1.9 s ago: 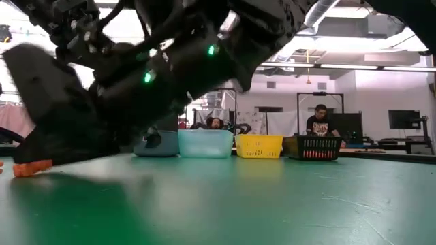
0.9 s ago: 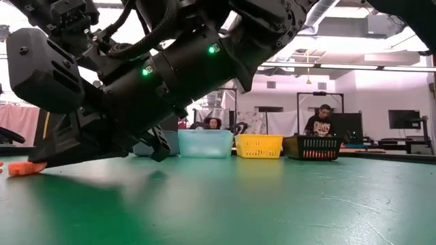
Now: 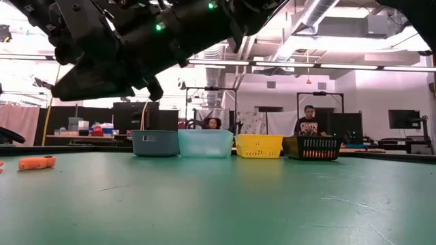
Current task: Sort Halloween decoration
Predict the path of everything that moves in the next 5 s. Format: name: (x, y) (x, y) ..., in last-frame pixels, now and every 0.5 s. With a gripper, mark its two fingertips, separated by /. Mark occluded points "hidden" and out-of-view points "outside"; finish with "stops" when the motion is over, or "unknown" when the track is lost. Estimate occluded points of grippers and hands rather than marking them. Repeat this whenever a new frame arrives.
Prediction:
orange toy block: (37, 163) (37, 163) (37, 163) (37, 163) (36, 163) (35, 163) (49, 140) (93, 93) (141, 82) (188, 69) (240, 80)
robot's right gripper: (61, 91)/(64, 93) (52, 87)/(72, 94) (35, 104)/(55, 107) outside/(21, 144) (21, 197)/(37, 191) (25, 195)/(33, 194) (40, 138)/(46, 140) (86, 83)/(90, 85) (137, 85)/(139, 86) (177, 68)/(178, 69) (243, 78)/(244, 78)

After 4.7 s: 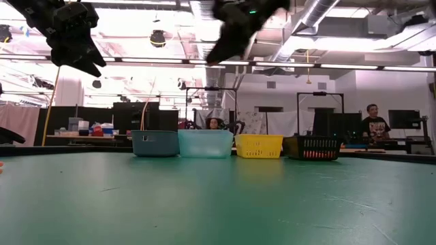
orange toy block: (213, 62) (263, 95) (303, 122) hidden hidden hidden hidden hidden hidden hidden hidden
robot's right gripper: (205, 62)/(206, 62) (271, 96)/(272, 96) (302, 124)/(305, 125) (299, 124)/(308, 125) (283, 116)/(294, 120) (245, 58)/(252, 69) (180, 41)/(190, 57) (71, 43)/(96, 64) (2, 65)/(46, 84) outside/(33, 102) outside/(24, 118)

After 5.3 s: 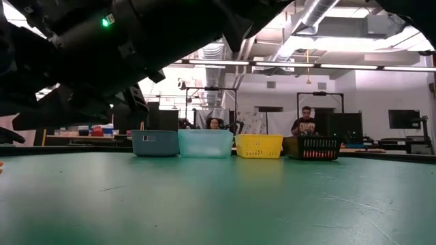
orange Halloween toy: (1, 167) (1, 167) (1, 170) (4, 172) (11, 165) (22, 116) (44, 91) hidden (85, 57) (123, 72) (184, 89)
robot's right gripper: outside/(20, 120) outside/(1, 154) outside/(18, 198) outside/(11, 211) (6, 165)/(8, 166) (8, 108)/(10, 108) (33, 76)/(34, 77) outside (6, 53)/(6, 53) (131, 74)/(131, 74) (182, 83)/(182, 83)

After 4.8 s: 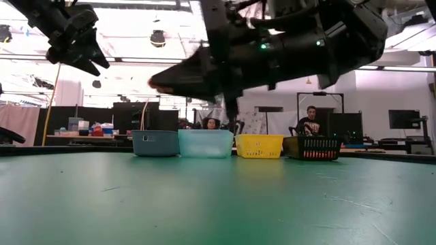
orange Halloween toy: (161, 86) (219, 92) (276, 97) (299, 115) (310, 131) hidden hidden hidden hidden hidden hidden
robot's left gripper: (100, 74)/(109, 68) (99, 74)/(108, 68) (99, 74)/(108, 69) (98, 74)/(108, 69) (98, 74)/(108, 69) (99, 75)/(109, 68) (127, 36)/(125, 13) (130, 13)/outside (111, 12)/outside (100, 23)/outside (104, 39)/(99, 16)
robot's right gripper: (155, 82)/(155, 82) (229, 90)/(229, 90) (278, 100)/(278, 100) (306, 113)/(307, 113) (304, 128)/(310, 129) (292, 109)/(301, 113) (275, 58)/(278, 68) outside outside outside (349, 23)/(343, 35)

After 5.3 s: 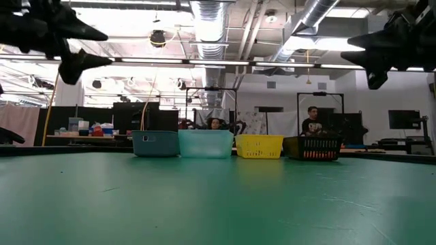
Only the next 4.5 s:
robot's left gripper: (111, 61)/(108, 39) (112, 84)/(108, 64) stops
robot's right gripper: (346, 45)/(341, 56) (345, 58)/(339, 67) (345, 62)/(339, 69) stops

